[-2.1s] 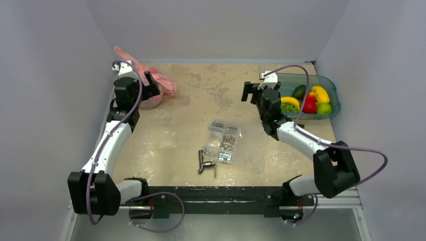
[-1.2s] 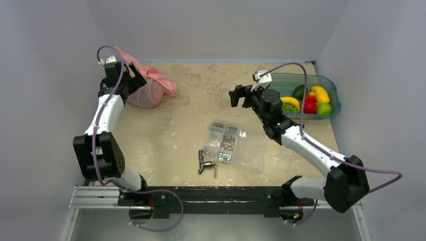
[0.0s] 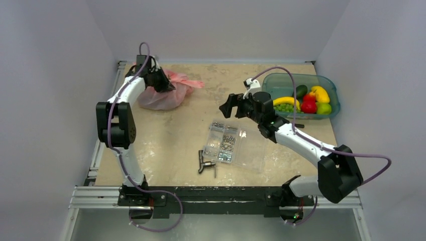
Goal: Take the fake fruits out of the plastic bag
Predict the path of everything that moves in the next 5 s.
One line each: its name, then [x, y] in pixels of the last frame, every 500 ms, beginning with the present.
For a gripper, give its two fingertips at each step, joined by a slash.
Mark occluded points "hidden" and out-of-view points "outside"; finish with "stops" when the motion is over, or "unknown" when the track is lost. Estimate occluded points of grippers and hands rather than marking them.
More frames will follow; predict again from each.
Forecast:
pink plastic bag: [165, 91] [195, 102] [197, 102] [198, 103] [198, 103] [198, 102] [201, 102] [201, 102] stops
robot's left gripper: [175, 88]/[175, 88] [205, 101]/[205, 101] [204, 101]/[204, 101] [190, 92]/[201, 89] [197, 97]/[198, 97] [197, 96]/[197, 96] [188, 99]/[188, 99] [188, 94]/[196, 89] [198, 95]/[199, 95] stops
robot's right gripper: [220, 107]/[235, 104] [218, 105]/[233, 103] [209, 86]/[224, 86] [201, 89]/[211, 89] [199, 86]/[209, 86] [195, 85]/[203, 85] [202, 89]/[202, 89] stops

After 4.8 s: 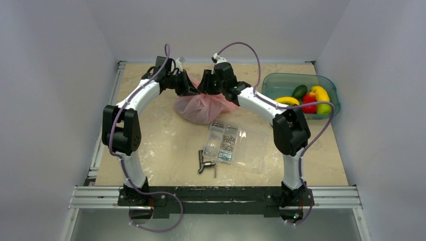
robot's left gripper: [200, 93]/[200, 93] [199, 94]/[199, 94] [196, 90]/[196, 90] [196, 91]/[196, 91] [198, 91]/[198, 91] [198, 92]/[198, 92] [190, 92]/[197, 90] [192, 88]/[207, 92] [197, 93]/[197, 93] [179, 84]/[179, 84] [185, 84]/[185, 84]
robot's right gripper: [198, 87]/[204, 88] [202, 87]/[202, 87] [214, 84]/[214, 84] [215, 82]/[219, 83] [206, 83]/[220, 82] [213, 98]/[217, 97] [216, 97]/[217, 97] [211, 97]/[212, 96] [209, 96]/[210, 96] [217, 93]/[218, 93] [218, 89]/[218, 89]

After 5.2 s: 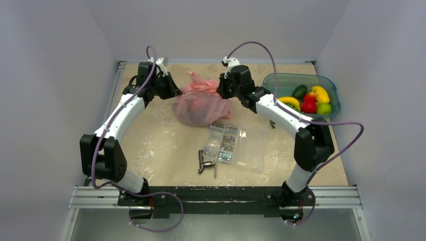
pink plastic bag: [202, 103] [193, 107] [193, 110] [193, 111] [193, 111] [195, 107] [195, 107] [193, 107] [194, 104] [198, 94] [193, 96]
robot's left gripper: [182, 93]/[182, 93] [165, 100]/[167, 100] [177, 93]/[186, 95] [179, 84]/[191, 95] [177, 86]/[177, 86] [186, 90]/[186, 90] [187, 90]/[187, 90] [188, 88]/[188, 88] [182, 87]/[182, 87] [175, 73]/[175, 73] [180, 90]/[181, 89]
robot's right gripper: [217, 90]/[217, 90] [212, 90]/[212, 90] [208, 90]/[208, 90] [207, 90]/[207, 90] [206, 91]/[206, 91] [214, 87]/[215, 88] [202, 95]/[217, 83] [198, 95]/[211, 85] [210, 75]/[210, 75] [215, 57]/[215, 57] [221, 71]/[224, 72]

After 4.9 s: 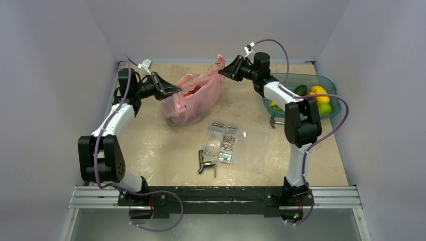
pink plastic bag: [193, 97] [192, 96] [190, 90] [189, 90] [189, 90] [190, 86] [190, 81] [191, 81] [191, 83] [191, 84] [191, 88]
red apple: [188, 97] hidden hidden hidden hidden hidden hidden [184, 80] [185, 82] [186, 83] [186, 86]
dark red grapes: [196, 91] hidden hidden hidden hidden hidden hidden [193, 77] [194, 79] [194, 80] [194, 88]
robot's left gripper: [181, 89]/[181, 89] [180, 87]/[199, 90] [178, 71]/[199, 78] [156, 63]/[180, 63] [162, 56]/[182, 57] [163, 44]/[163, 44] [146, 49]/[146, 49] [154, 78]/[154, 78] [163, 83]/[163, 83] [164, 87]/[164, 87] [159, 91]/[166, 88]
robot's right gripper: [219, 71]/[220, 72] [213, 66]/[229, 62] [210, 50]/[229, 45] [201, 51]/[219, 45] [190, 53]/[206, 49] [195, 37]/[195, 37] [221, 29]/[221, 29] [221, 51]/[230, 56] [215, 72]/[230, 80] [192, 84]/[204, 92] [197, 102]/[197, 102]

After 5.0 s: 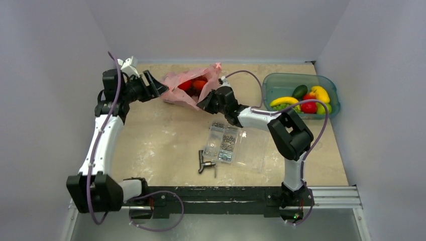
dark red grapes: [194, 89] [195, 91] [195, 93] [192, 95] [195, 89] hidden hidden [189, 97] hidden [192, 96] [192, 96]
robot's left gripper: [158, 91]/[168, 88] [168, 64]/[188, 71] [172, 79]/[187, 87] [177, 55]/[177, 55] [163, 85]/[182, 86] [174, 112]/[188, 111] [184, 96]/[196, 95] [181, 99]/[181, 99] [177, 107]/[177, 107] [169, 124]/[169, 124] [171, 127]/[171, 127]
robot's right gripper: [197, 105]/[197, 105] [197, 109]/[197, 109] [199, 108]/[199, 108] [202, 127]/[202, 127] [200, 120]/[202, 119] [196, 112]/[208, 110] [196, 107]/[206, 105] [193, 96]/[208, 95] [189, 92]/[200, 91] [218, 92]/[220, 92] [214, 102]/[231, 99]

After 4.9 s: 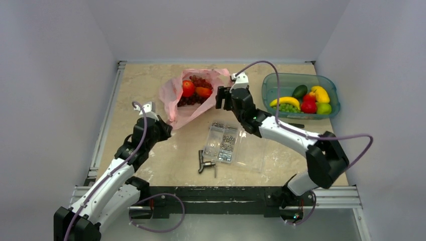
red apple: [187, 88] [187, 87] [187, 87] [186, 92] [187, 94] [205, 96] [232, 99] [259, 101] [273, 93] [273, 91] [274, 89]
robot's right gripper: [216, 97]/[230, 95] [201, 104]/[211, 101] [180, 94]/[191, 91] [177, 91]/[193, 87] [180, 90]/[192, 87] [183, 97]/[194, 93] [190, 112]/[199, 107] [253, 101]/[266, 103] [272, 87]/[284, 92] [269, 88]/[281, 92] [268, 90]/[285, 95]

